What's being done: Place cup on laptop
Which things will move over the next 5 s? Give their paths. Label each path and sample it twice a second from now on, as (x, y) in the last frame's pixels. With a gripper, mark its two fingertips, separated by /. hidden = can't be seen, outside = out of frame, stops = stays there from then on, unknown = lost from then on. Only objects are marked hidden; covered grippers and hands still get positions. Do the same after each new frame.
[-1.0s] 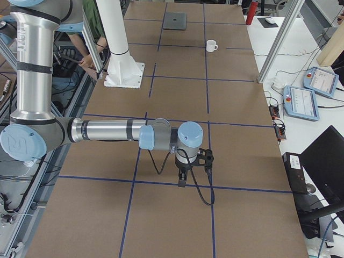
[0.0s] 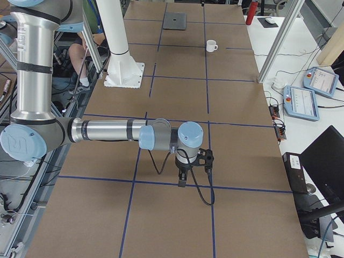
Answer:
white cup: (211, 46) (211, 46) (211, 46) (211, 46) (211, 46) (211, 46) (211, 43) (211, 36) (209, 29) (197, 24) (185, 19)
right gripper: (203, 6)/(203, 5) (214, 17)/(214, 16) (222, 30)/(222, 28) (222, 42)/(222, 40) (220, 45)/(220, 44) (217, 48)/(217, 47) (216, 47)/(216, 46) (216, 40)/(216, 39) (214, 33)/(214, 32) (201, 28)/(201, 27) (189, 23)/(189, 22)

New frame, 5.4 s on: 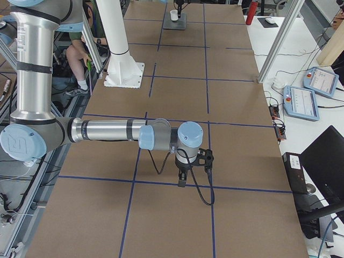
right gripper: (179, 18)/(179, 17) (183, 17)/(183, 16) (187, 15)/(187, 14) outside outside outside outside outside outside outside outside

